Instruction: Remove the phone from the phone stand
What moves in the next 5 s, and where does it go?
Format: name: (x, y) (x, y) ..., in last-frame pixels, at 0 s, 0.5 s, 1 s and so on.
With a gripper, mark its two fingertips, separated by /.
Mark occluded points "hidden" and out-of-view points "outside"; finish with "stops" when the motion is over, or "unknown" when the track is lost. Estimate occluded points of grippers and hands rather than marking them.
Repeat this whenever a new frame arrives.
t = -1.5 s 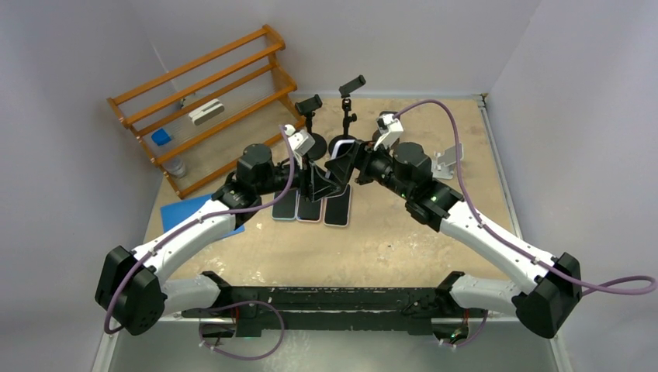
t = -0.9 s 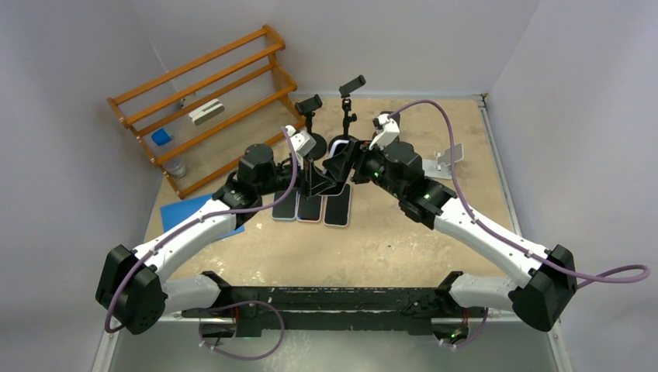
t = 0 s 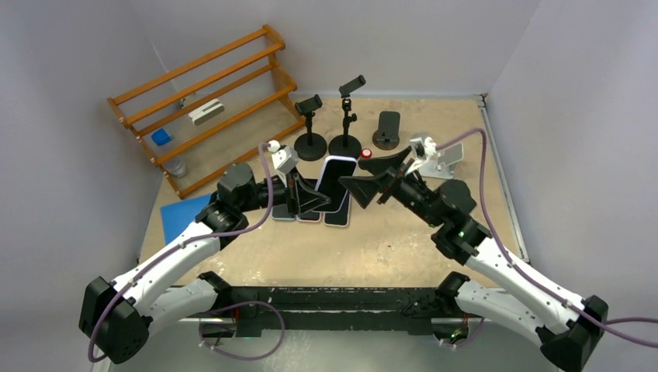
black phone in pale lavender case: (334, 184) (334, 193) (333, 203) (333, 208) (334, 206) (336, 203) (342, 200) (353, 185) (362, 187) (375, 188) (371, 196)
robot's left gripper: (330, 196)/(330, 198) (331, 211)/(330, 214) (329, 219)/(328, 222) (329, 219)/(329, 222) (330, 218)/(329, 221) (332, 213)/(330, 219) (330, 193)/(332, 216) (311, 174)/(325, 192) (293, 165)/(314, 175) stops
robot's right gripper: (340, 177)/(358, 160) (348, 212)/(355, 183) (343, 217)/(344, 191) (335, 213)/(336, 196) (334, 210)/(335, 198) (334, 205)/(334, 202) (340, 201)/(341, 199) (353, 184)/(355, 182) (359, 184)/(361, 183) (371, 187)/(373, 187) (371, 191)/(373, 191)

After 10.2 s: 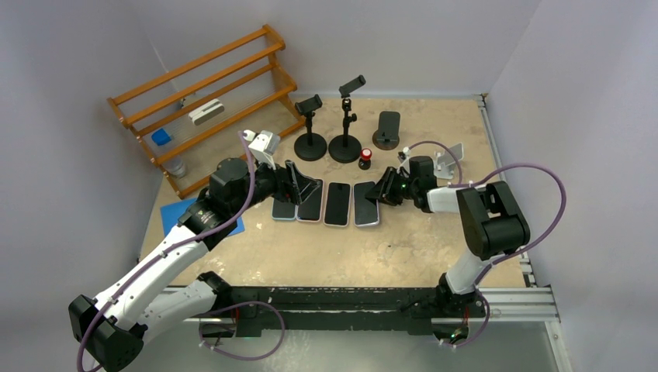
robot's right gripper: (367, 194)/(372, 197) (369, 192)/(375, 195) (373, 191)/(380, 194) (376, 197)/(383, 200) (377, 201)/(384, 204) (375, 204)/(381, 206) (370, 206)/(376, 209) (369, 207)/(374, 209) (373, 206)/(380, 209) (387, 177)/(395, 178) (364, 160)/(375, 159)

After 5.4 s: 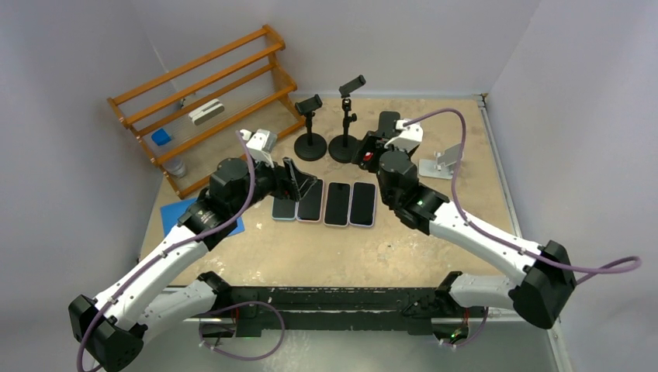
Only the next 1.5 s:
robot's left gripper: (293, 170)/(316, 177) (288, 167)/(312, 174) (283, 159)/(310, 168) (274, 154)/(302, 165)
robot's right gripper: (359, 140)/(387, 146) (392, 114)/(417, 129) (406, 116)/(434, 121) (425, 133)/(453, 131)

